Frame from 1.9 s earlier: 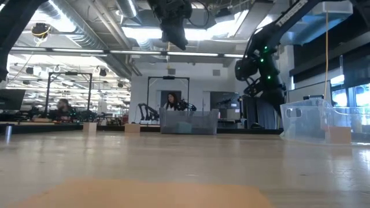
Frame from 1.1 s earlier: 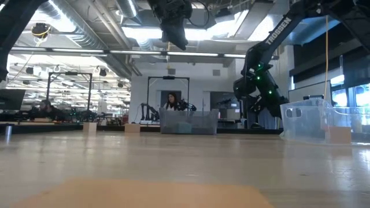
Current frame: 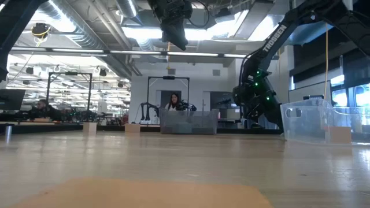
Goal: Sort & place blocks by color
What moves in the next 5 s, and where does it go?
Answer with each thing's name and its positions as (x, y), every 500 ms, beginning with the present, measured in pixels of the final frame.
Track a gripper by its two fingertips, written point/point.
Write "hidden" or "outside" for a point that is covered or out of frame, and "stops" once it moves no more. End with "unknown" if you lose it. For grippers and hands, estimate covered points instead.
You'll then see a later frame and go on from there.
green triangular block: (288, 133) (276, 127) (242, 105) (214, 109) (207, 114) (204, 127) stops
robot's left gripper: (185, 49)/(187, 44) (184, 50)/(186, 45) (163, 58)/(165, 56) (135, 51)/(138, 51) (131, 41)/(135, 41) (128, 42)/(132, 41) (106, 63)/(114, 63) (90, 102)/(99, 103) (92, 104)/(100, 104) (88, 105)/(97, 106) (82, 115)/(91, 117)
robot's right gripper: (289, 138)/(288, 135) (270, 130)/(271, 128) (235, 106)/(235, 104) (202, 105)/(203, 104) (202, 114)/(203, 113) (206, 106)/(207, 105) (208, 60)/(207, 67) (213, 36)/(211, 45) stops

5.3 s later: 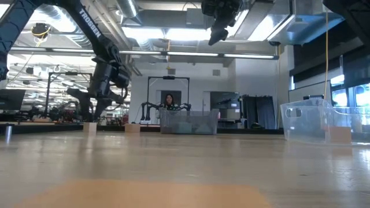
small wooden block: (90, 128) (90, 128) (91, 127) (92, 120) (91, 86) (72, 49) (9, 5) hidden hidden hidden hidden
robot's left gripper: (85, 119)/(94, 121) (83, 123)/(93, 125) (85, 128)/(92, 129) (85, 123)/(91, 124) (91, 88)/(97, 89) (72, 51)/(77, 49) outside outside outside stops

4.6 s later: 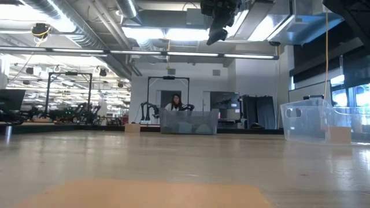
robot's left gripper: outside outside outside (41, 14)/(56, 8) (72, 29)/(85, 25) (103, 47)/(113, 44) (127, 86)/(136, 85) (131, 117)/(140, 117) (128, 119)/(136, 119) (125, 120)/(133, 120) (144, 110)/(153, 110)
robot's right gripper: (209, 36)/(208, 44) (206, 35)/(206, 43) (185, 32)/(185, 38) (160, 46)/(163, 51) (152, 55)/(156, 59) (178, 29)/(180, 33) (198, 13)/(202, 15) (202, 18)/(206, 19) (204, 20)/(208, 22) stops

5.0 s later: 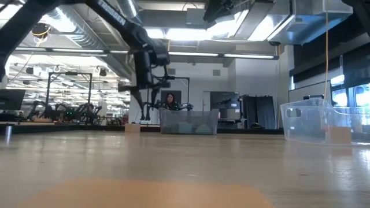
green triangular block: (203, 129) (203, 129) (203, 129) (195, 129) (186, 129) stops
wide wooden block: (132, 128) (132, 128) (132, 128) (127, 128) (122, 128) (121, 128) (121, 128) (120, 128) stops
grey translucent bin: (188, 122) (188, 122) (188, 122) (184, 122) (179, 121) stops
teal rectangular block: (185, 128) (185, 128) (185, 128) (177, 128) (168, 128) stops
robot's left gripper: (144, 110)/(153, 110) (139, 121)/(147, 121) (131, 121)/(140, 122) (127, 126)/(136, 128) (118, 122)/(126, 125) (118, 114)/(125, 117) (122, 117)/(130, 119) (117, 121)/(125, 123) (118, 119)/(125, 121) (115, 121)/(122, 123) (115, 122)/(123, 124)

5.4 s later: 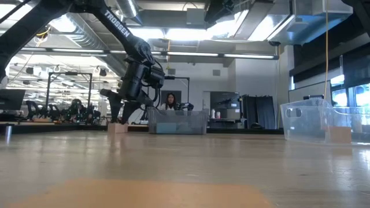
robot's left gripper: (114, 122)/(122, 124) (114, 122)/(122, 124) (110, 120)/(118, 122) (119, 115)/(127, 116) (122, 118)/(122, 118) (113, 120)/(113, 120) (113, 114)/(113, 114) (116, 68)/(116, 68) (95, 42)/(95, 42) (89, 39)/(89, 39) (88, 39)/(88, 39)
robot's right gripper: (206, 21)/(210, 23) (206, 21)/(210, 23) (206, 21)/(210, 23) (206, 21)/(210, 23) (205, 21)/(209, 23) (204, 20)/(209, 22) (200, 16)/(203, 20) (175, 35)/(178, 39) (131, 65)/(136, 66) (117, 97)/(124, 97) (110, 103)/(117, 104)

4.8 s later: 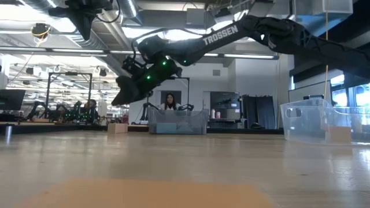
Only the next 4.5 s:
robot's left gripper: (88, 39)/(88, 39) (88, 39)/(88, 39) (88, 40)/(88, 40) (88, 41)/(88, 41) (100, 59)/(100, 59) (113, 79)/(113, 79) (128, 94)/(128, 94) (130, 98)/(130, 98) (127, 99)/(127, 99) (123, 109)/(125, 109)
robot's right gripper: (114, 102)/(122, 102) (110, 111)/(118, 111) (109, 113)/(117, 114) (105, 105)/(113, 110) (135, 56)/(140, 61) (180, 55)/(185, 59) (199, 64)/(204, 67) (197, 63)/(202, 66) (187, 59)/(192, 62) (181, 55)/(187, 59)

